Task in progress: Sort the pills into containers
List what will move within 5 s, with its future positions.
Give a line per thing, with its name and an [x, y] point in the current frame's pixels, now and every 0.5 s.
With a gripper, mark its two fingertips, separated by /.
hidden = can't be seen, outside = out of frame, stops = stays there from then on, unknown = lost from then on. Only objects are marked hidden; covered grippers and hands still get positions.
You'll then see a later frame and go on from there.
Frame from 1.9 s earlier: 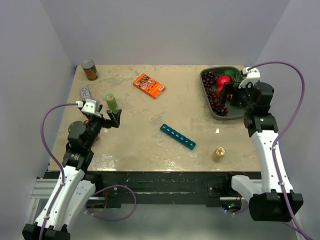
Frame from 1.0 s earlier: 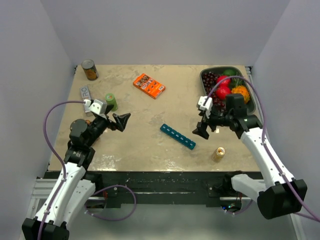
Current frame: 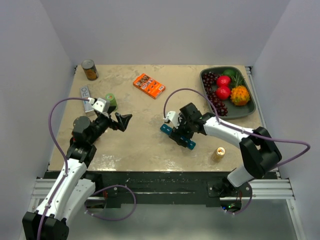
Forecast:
teal weekly pill organizer: [178, 136] [178, 136] [176, 138] [171, 138] [167, 138] [167, 139] [167, 138] [167, 139] [167, 140] stops
robot's left gripper: [116, 107]/[131, 114] [116, 107]/[131, 114] [116, 107]/[131, 115] [125, 112]/[137, 119] [138, 135]/[146, 135] [149, 140]/[155, 139] [153, 138]/[157, 136] [156, 137]/[158, 136] [156, 139]/[158, 138] stops
robot's right gripper: [179, 143]/[185, 129] [180, 143]/[184, 133] [181, 143]/[184, 137] [174, 145]/[175, 139] [173, 143]/[173, 137] [173, 144]/[173, 138] [173, 145]/[173, 138] [173, 146]/[173, 139] stops

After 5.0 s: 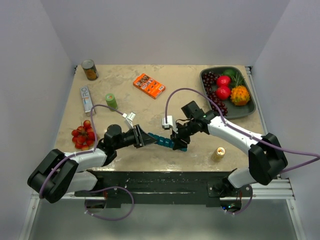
robot's left gripper: [155, 140]/[157, 140] [154, 142]/[156, 142] [154, 143]/[156, 143] [154, 143]/[156, 143] [154, 144]/[156, 143] [154, 146]/[156, 145] [156, 143]/[158, 142] [148, 143]/[156, 140] [139, 143]/[149, 139] [135, 143]/[144, 140] [148, 139]/[148, 139]
robot's right gripper: [173, 148]/[173, 141] [174, 146]/[174, 138] [173, 152]/[172, 139] [171, 150]/[171, 140] [173, 140]/[174, 135] [172, 139]/[174, 133] [177, 133]/[181, 120] [178, 136]/[182, 123] [179, 137]/[183, 124] [180, 138]/[183, 126] [175, 142]/[175, 141]

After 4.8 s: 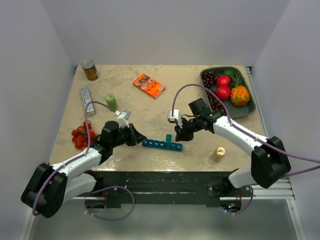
teal weekly pill organizer: [162, 145] [162, 145] [162, 145] [163, 140] [165, 136] stops
robot's left gripper: [146, 138]/[146, 138] [151, 139]/[151, 139] [152, 142]/[152, 142] [151, 144]/[151, 144] [152, 141]/[152, 141] [156, 133]/[156, 133] [157, 136]/[157, 136] [157, 135]/[157, 135] [157, 135]/[157, 135] [158, 135]/[158, 135] [157, 129]/[161, 129]
robot's right gripper: [176, 140]/[176, 138] [175, 142]/[175, 141] [173, 144]/[173, 144] [171, 149]/[171, 148] [172, 141]/[172, 141] [175, 133]/[175, 132] [174, 131]/[174, 131] [174, 131]/[174, 131] [173, 129]/[173, 129] [174, 133]/[174, 132] [180, 128]/[183, 113]

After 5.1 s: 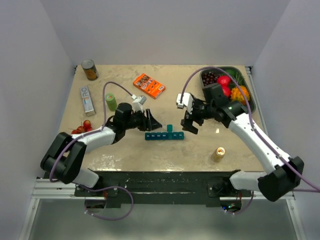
clear bottle of yellow pills: [218, 155] [218, 155] [218, 154] [219, 153] [219, 153] [200, 150] [184, 151] [178, 152] [178, 152] [178, 152] [175, 152]
robot's left gripper: [156, 125]/[162, 126] [132, 117]/[144, 124] [133, 126]/[145, 132] [137, 128]/[148, 135] [141, 130]/[150, 138] [158, 143]/[165, 156] [168, 145]/[173, 163] [175, 143]/[181, 160] [178, 148]/[181, 156] [180, 151]/[182, 160] [173, 150]/[177, 158]
robot's right gripper: [184, 128]/[188, 110] [215, 140]/[225, 125] [218, 154]/[227, 141] [218, 154]/[225, 144] [220, 152]/[224, 146] [203, 145]/[205, 139] [187, 152]/[187, 146] [182, 150]/[181, 145] [181, 149]/[180, 143] [184, 152]/[181, 145] [178, 141]/[178, 126]

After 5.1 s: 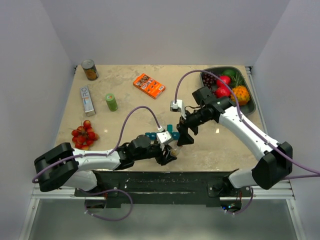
clear bottle of yellow pills: [174, 151] [173, 151] [173, 151] [174, 153] [174, 155] [172, 154] [168, 151] [166, 148] stops
robot's left gripper: [172, 149]/[177, 157] [172, 148]/[176, 156] [172, 149]/[176, 157] [175, 153]/[177, 163] [173, 154]/[175, 163] [171, 154]/[174, 163] [167, 150]/[171, 159] [165, 146]/[170, 155] stops
robot's right gripper: [178, 144]/[179, 130] [176, 147]/[178, 137] [177, 148]/[177, 143] [180, 153]/[177, 146] [180, 151]/[175, 134] [180, 145]/[178, 127] [176, 138]/[177, 121] [168, 137]/[172, 123] [168, 138]/[172, 124] [167, 139]/[171, 127] [167, 141]/[171, 129]

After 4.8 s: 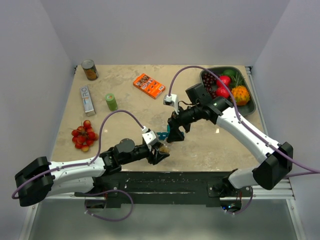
robot's left gripper: [164, 145]/[169, 154] [164, 145]/[169, 154] [164, 145]/[169, 153] [167, 151]/[170, 160] [167, 152]/[169, 162] [166, 149]/[169, 158] [165, 148]/[168, 157] [164, 148]/[168, 156] [164, 147]/[168, 156] [166, 145]/[171, 154] [166, 145]/[170, 154]
robot's right gripper: [168, 140]/[171, 128] [166, 144]/[169, 133] [167, 143]/[168, 139] [171, 151]/[168, 145] [175, 156]/[167, 140] [174, 145]/[171, 126] [174, 144]/[173, 126] [174, 145]/[173, 128] [173, 145]/[173, 129] [170, 146]/[170, 135] [170, 146]/[169, 141]

